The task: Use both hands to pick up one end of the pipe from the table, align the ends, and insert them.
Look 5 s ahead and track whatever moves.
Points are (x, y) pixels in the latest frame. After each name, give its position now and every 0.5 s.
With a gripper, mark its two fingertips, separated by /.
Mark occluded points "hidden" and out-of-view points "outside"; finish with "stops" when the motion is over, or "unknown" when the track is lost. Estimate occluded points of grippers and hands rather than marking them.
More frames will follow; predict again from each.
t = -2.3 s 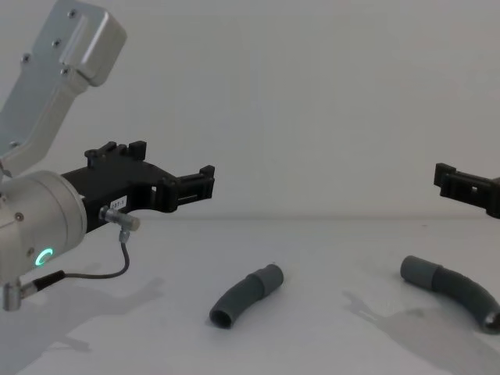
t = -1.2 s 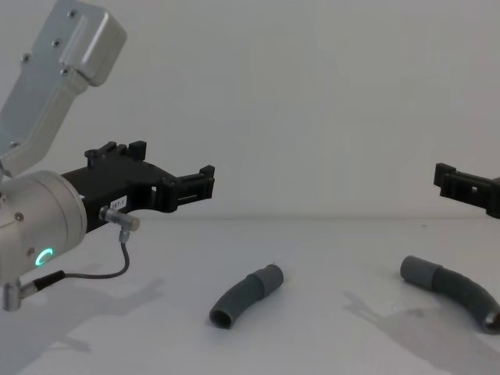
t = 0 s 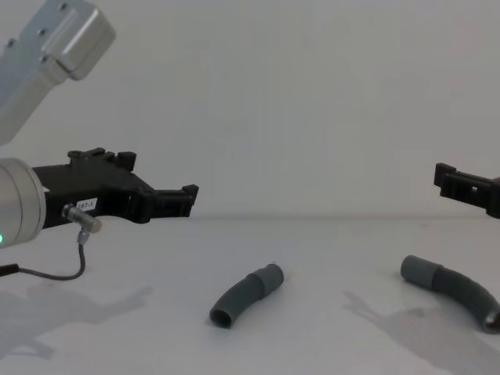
gray hose with white connector: (248, 292) (248, 292) (248, 292) (248, 292) (248, 292) (248, 292) (248, 292) (241, 287) (237, 283) stops
robot's left gripper: (132, 158)/(191, 191) (177, 159)/(231, 195) (203, 183)/(256, 214) (218, 208)/(272, 236) (220, 231)/(273, 259) (228, 245)/(279, 276) (232, 254)/(281, 285) (241, 263)/(271, 282) (246, 268)/(264, 278) stops
robot's right gripper: (444, 180)/outside (444, 180)/outside (444, 180)/outside (444, 180)/outside (444, 180)/outside (444, 180)/outside (444, 180)/outside (444, 180)/outside (443, 180)/outside (420, 179)/(484, 164) (420, 187)/(478, 173)

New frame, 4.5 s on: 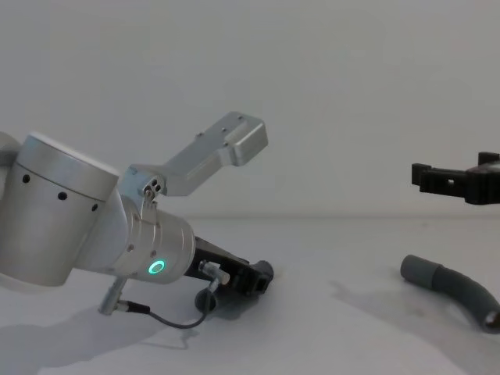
gray hose with white connector: (237, 283) (237, 283) (237, 283) (237, 283) (237, 283) (237, 283) (237, 283) (237, 283) (237, 283) (237, 283) (245, 271)
gray hose with gray socket: (455, 288) (455, 288) (455, 288) (455, 288) (455, 288) (455, 288) (455, 288) (455, 288) (455, 289) (454, 289) (456, 274)
robot's right gripper: (420, 179)/(484, 164) (420, 187)/(478, 173) (424, 221)/(478, 204) (425, 250)/(477, 231) (421, 267)/(471, 248) (419, 281)/(467, 261) (421, 289)/(468, 270) (424, 295)/(470, 275) (431, 295)/(465, 279) (443, 290)/(457, 284) (444, 289)/(457, 283)

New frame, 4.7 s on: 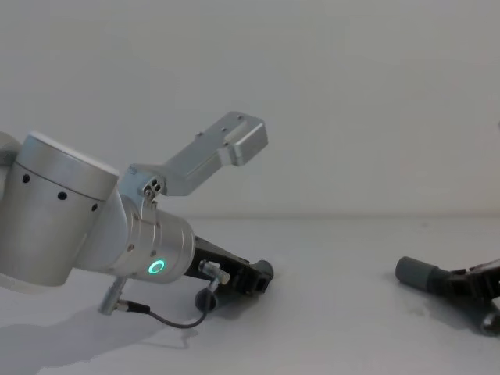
gray hose with white connector: (237, 283) (250, 263) (264, 243) (267, 228) (279, 221) (295, 218) (301, 215) (297, 211) (300, 210) (306, 210) (312, 211)
gray hose with gray socket: (453, 290) (459, 264) (464, 238) (473, 222) (471, 218) (462, 220) (463, 228) (470, 233) (471, 226) (468, 217) (466, 215)
robot's left gripper: (247, 268)/(264, 279) (253, 264)/(270, 275) (277, 224)/(293, 236) (282, 209)/(296, 224) (297, 202)/(309, 219) (321, 200)/(332, 219) (324, 196)/(334, 216) (320, 192)/(330, 212) (325, 191)/(333, 212) (331, 192)/(339, 213) (337, 192)/(346, 213)
robot's right gripper: (444, 290)/(456, 284) (445, 278)/(458, 272) (454, 236)/(466, 229) (468, 222)/(477, 212) (470, 223)/(473, 210) (457, 224)/(457, 210) (460, 236)/(459, 221) (467, 241)/(465, 226) (465, 231)/(465, 217) (463, 221)/(463, 207) (460, 220)/(460, 206)

